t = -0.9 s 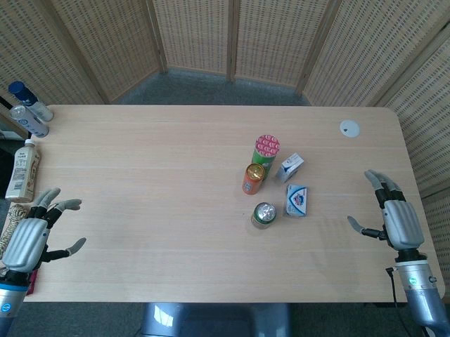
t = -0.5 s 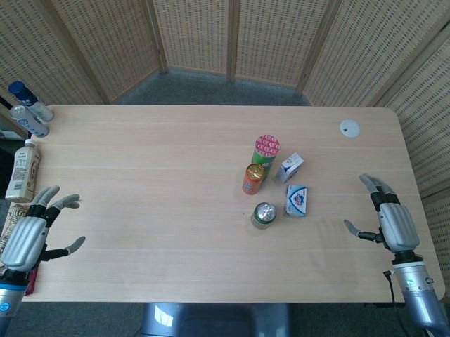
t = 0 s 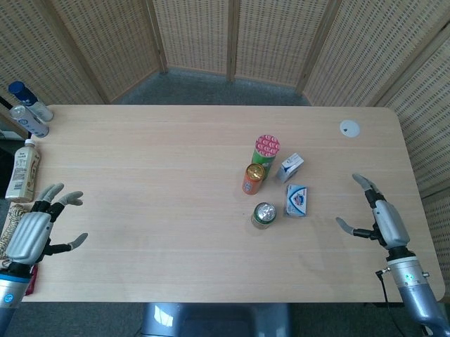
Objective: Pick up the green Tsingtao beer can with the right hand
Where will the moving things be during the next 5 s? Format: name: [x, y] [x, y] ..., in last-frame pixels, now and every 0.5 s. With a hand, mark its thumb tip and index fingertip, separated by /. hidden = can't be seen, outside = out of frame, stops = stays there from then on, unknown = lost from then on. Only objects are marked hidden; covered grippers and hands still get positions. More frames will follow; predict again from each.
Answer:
right robot hand: [336, 218]/[352, 175] [326, 217]/[337, 176] [308, 222]/[316, 182] [294, 226]/[300, 187] [288, 230]/[293, 191] [283, 232]/[286, 192] [272, 232]/[274, 193] [259, 233]/[260, 194] [253, 229]/[253, 192] [257, 226]/[256, 189] [257, 224]/[256, 186]

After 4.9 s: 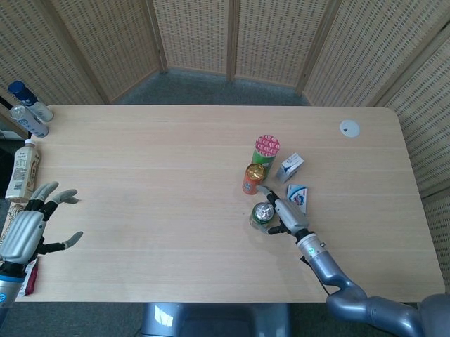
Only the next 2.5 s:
green Tsingtao beer can: [262, 216] [264, 214] [273, 208] [287, 197] [301, 182] [304, 175]
right robot hand: [257, 225]/[256, 187] [259, 223]/[259, 185] [269, 218]/[268, 180] [282, 208]/[282, 169] [294, 194]/[297, 153] [296, 187]/[300, 145]

